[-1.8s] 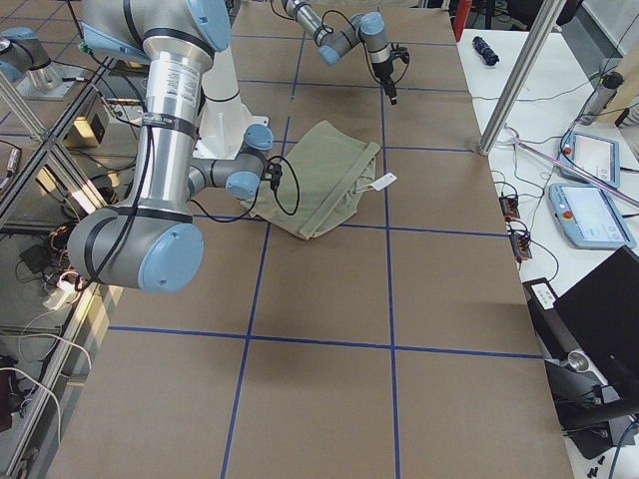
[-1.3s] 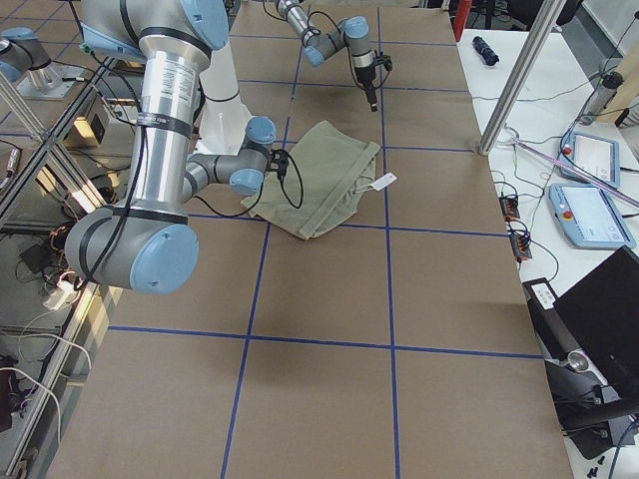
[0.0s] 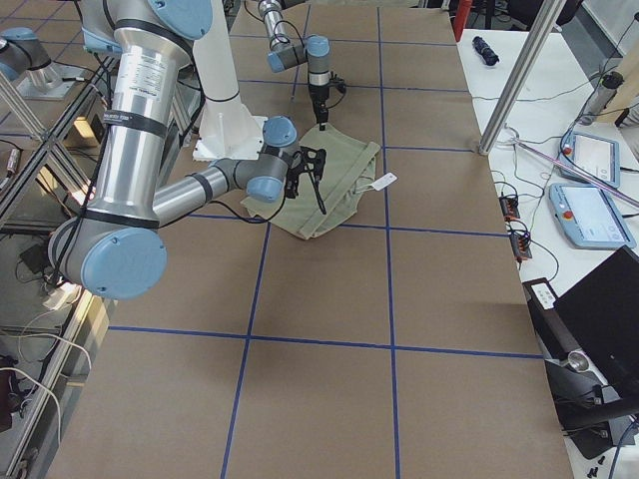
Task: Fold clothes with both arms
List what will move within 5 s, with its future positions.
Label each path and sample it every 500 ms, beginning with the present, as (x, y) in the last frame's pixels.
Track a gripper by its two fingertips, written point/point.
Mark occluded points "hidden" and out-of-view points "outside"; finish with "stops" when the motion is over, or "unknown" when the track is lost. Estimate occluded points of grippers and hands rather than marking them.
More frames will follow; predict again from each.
olive green shirt: (316, 180) (329, 172) (341, 165) (352, 161) (362, 159) (371, 157) stops
robot's left gripper: (319, 126)/(323, 131) (323, 128)/(323, 129) (351, 117)/(351, 118) (387, 115)/(388, 116) (415, 122)/(415, 122) (426, 127)/(426, 127) (428, 127)/(428, 128) (430, 120)/(432, 127) (433, 109)/(434, 119) (410, 89)/(409, 98) (381, 56)/(376, 61)
robot's right gripper: (301, 169)/(296, 194) (303, 170)/(298, 195) (305, 171)/(299, 196) (307, 170)/(302, 195) (307, 170)/(302, 195) (307, 170)/(302, 195) (309, 168)/(305, 193) (312, 165)/(308, 190) (319, 166)/(314, 189) (339, 158)/(337, 178) (360, 161)/(363, 178)

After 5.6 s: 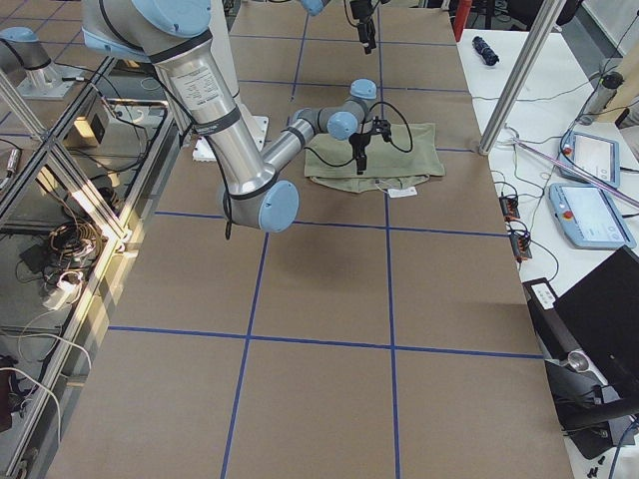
robot's left gripper: (374, 50)/(369, 55) (374, 50)/(369, 55) (373, 51)/(369, 55) (372, 52)/(368, 57) (371, 54)/(366, 59) (367, 58)/(363, 63) stops
robot's right gripper: (355, 158)/(359, 174) (326, 153)/(330, 169) (314, 161)/(318, 176) (311, 168)/(315, 182) (313, 172)/(318, 186) (318, 181)/(322, 196) (320, 194)/(325, 209) (330, 179)/(336, 195) (339, 168)/(345, 183) (345, 173)/(351, 187) (351, 178)/(358, 192)

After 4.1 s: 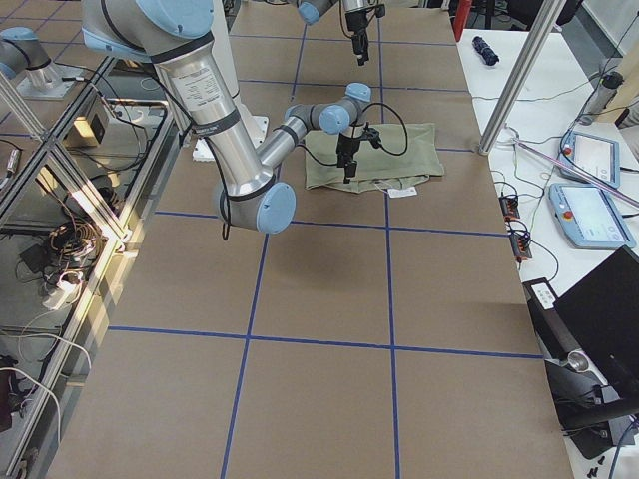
robot's right gripper: (339, 168)/(346, 183) (345, 173)/(352, 188) (352, 178)/(359, 192) (358, 181)/(366, 195) (364, 186)/(372, 201) (383, 165)/(391, 180) (392, 167)/(400, 181) (387, 170)/(396, 184) (386, 173)/(394, 187) (389, 179)/(398, 193) (399, 192)/(409, 206)

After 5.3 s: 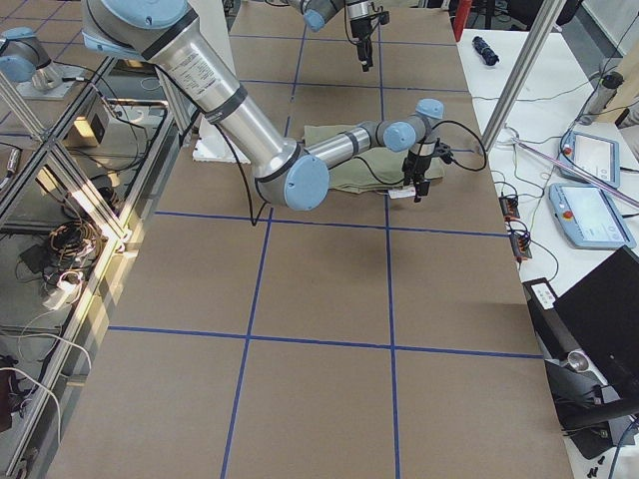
robot's left gripper: (371, 68)/(366, 73) (372, 70)/(368, 75) (373, 70)/(369, 75) (374, 70)/(369, 74) (374, 71)/(370, 76) (371, 76)/(367, 80) (342, 96)/(345, 99) (312, 115)/(319, 120) (302, 124)/(310, 131) (307, 126)/(316, 133) (310, 131)/(318, 137)
robot's right gripper: (406, 186)/(416, 201) (416, 169)/(426, 184) (420, 170)/(430, 184) (423, 170)/(433, 184) (435, 180)/(445, 194) (433, 174)/(441, 191) (397, 161)/(403, 180) (370, 166)/(374, 186) (365, 169)/(368, 189) stops

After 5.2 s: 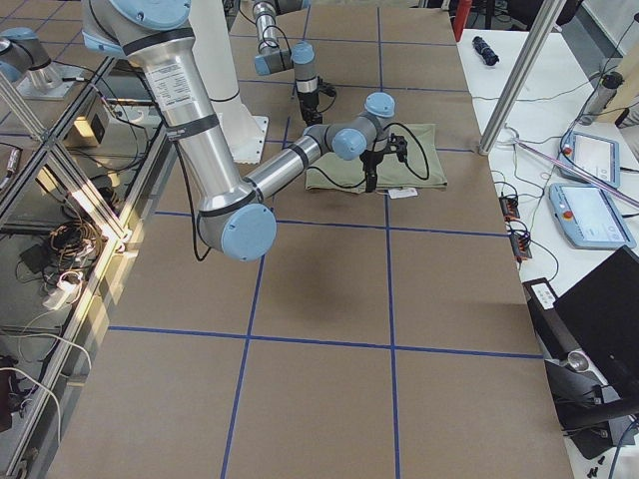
olive green shirt: (373, 158) (372, 157) (371, 157) (370, 156) (370, 156) (369, 155) (369, 155) (369, 155) (364, 153) (355, 151) (347, 148)
robot's left gripper: (311, 132)/(318, 137) (316, 133)/(317, 134) (313, 127)/(314, 128) (312, 126)/(313, 127) (312, 127)/(313, 127) (312, 127)/(313, 128) (312, 127)/(313, 128) (312, 127)/(313, 128) (310, 123)/(311, 124) (289, 111)/(290, 112) (285, 103)/(286, 104)
robot's right gripper: (365, 171)/(368, 191) (365, 169)/(367, 189) (352, 160)/(348, 180) (327, 162)/(316, 179) (316, 168)/(303, 183) (314, 171)/(301, 186) (310, 176)/(303, 184) (309, 175)/(308, 176) (310, 169)/(309, 170) (291, 153)/(290, 155) (284, 143)/(283, 144)

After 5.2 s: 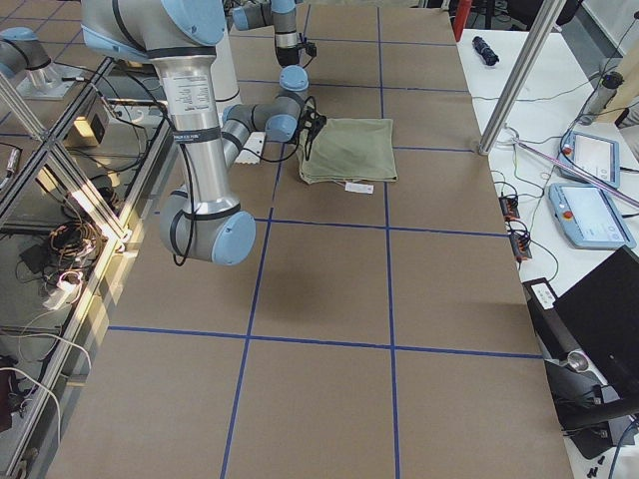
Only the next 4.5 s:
olive green shirt: (344, 148) (351, 148) (358, 148) (362, 148) stops
robot's left gripper: (293, 101)/(293, 102) (327, 104)/(328, 105) (350, 112)/(350, 113) (383, 107)/(385, 109) (395, 91)/(401, 99) (394, 73)/(397, 81) (392, 31)/(390, 40) outside/(375, 8) outside/(363, 0) outside/(356, 4)
robot's right gripper: (294, 142)/(293, 143) (335, 141)/(334, 142) (357, 146)/(356, 147) (385, 152)/(382, 155) (406, 148)/(393, 162) (409, 153)/(396, 172) (406, 211)/(400, 237) (370, 293)/(373, 327) (346, 323)/(353, 360) (335, 332)/(339, 370)

